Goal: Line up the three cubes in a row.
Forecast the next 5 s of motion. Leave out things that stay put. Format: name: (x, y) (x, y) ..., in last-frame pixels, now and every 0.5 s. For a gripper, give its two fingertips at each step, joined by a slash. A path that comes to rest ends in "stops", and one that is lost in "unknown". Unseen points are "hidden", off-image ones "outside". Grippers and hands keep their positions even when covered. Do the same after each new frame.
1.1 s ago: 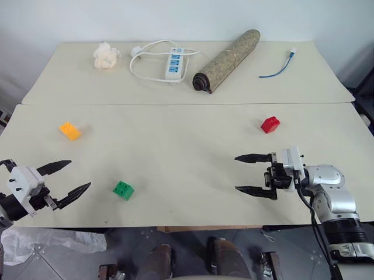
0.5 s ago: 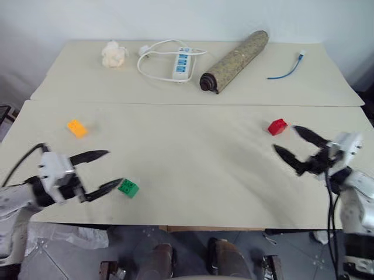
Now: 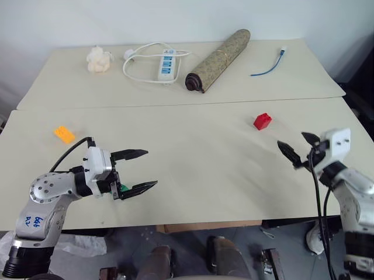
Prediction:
red toy block: (262, 121) (255, 130) (242, 139) (215, 169) (218, 166) (215, 166) (217, 167) (219, 167) stops
green toy block: (122, 192) (123, 191) (123, 190) (124, 189) (124, 190) (120, 192) (122, 190) (124, 189) (132, 184) (176, 168) (178, 165)
yellow toy block: (65, 135) (67, 133) (68, 132) (71, 130) (70, 131) (65, 133) (68, 131) (71, 130) (72, 129) (71, 131) (74, 129)
left gripper: (148, 152)/(158, 181) (148, 152)/(157, 181) (146, 152)/(156, 181) (145, 154)/(155, 183) (123, 156)/(137, 181) (52, 168)/(76, 182) (84, 173)/(105, 186) (115, 178)/(133, 190) (129, 178)/(140, 188) (178, 161)/(180, 176) (175, 156)/(176, 173)
right gripper: (302, 132)/(277, 141) (272, 128)/(257, 138) (241, 133)/(236, 145) (210, 161)/(210, 177) (212, 156)/(214, 176) (218, 141)/(221, 173) (216, 151)/(221, 184) (214, 160)/(221, 195) (224, 157)/(229, 190) (247, 157)/(245, 188) (244, 161)/(241, 194)

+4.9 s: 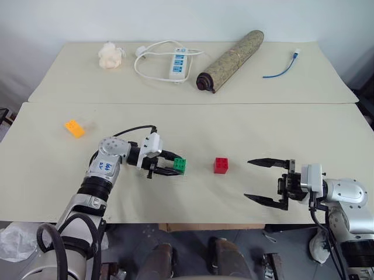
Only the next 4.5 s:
yellow toy block: (75, 128) (69, 131) (77, 128) (74, 129) (74, 129) (76, 128) (82, 132) (102, 143) (128, 155) (144, 162)
left gripper: (182, 159)/(183, 173) (145, 144)/(150, 173) (0, 205)/(27, 201) (28, 162)/(57, 155) (50, 133)/(77, 126) (63, 125)/(79, 121) (73, 130)/(83, 130) (95, 138)/(104, 147) (125, 148)/(129, 159) (144, 153)/(144, 169)
right gripper: (247, 162)/(244, 194) (233, 159)/(231, 191) (217, 130)/(212, 162) (217, 133)/(211, 166) (216, 136)/(210, 169) (217, 139)/(210, 172) (223, 141)/(216, 173) (232, 143)/(225, 174) (238, 144)/(230, 175) (241, 145)/(233, 177)

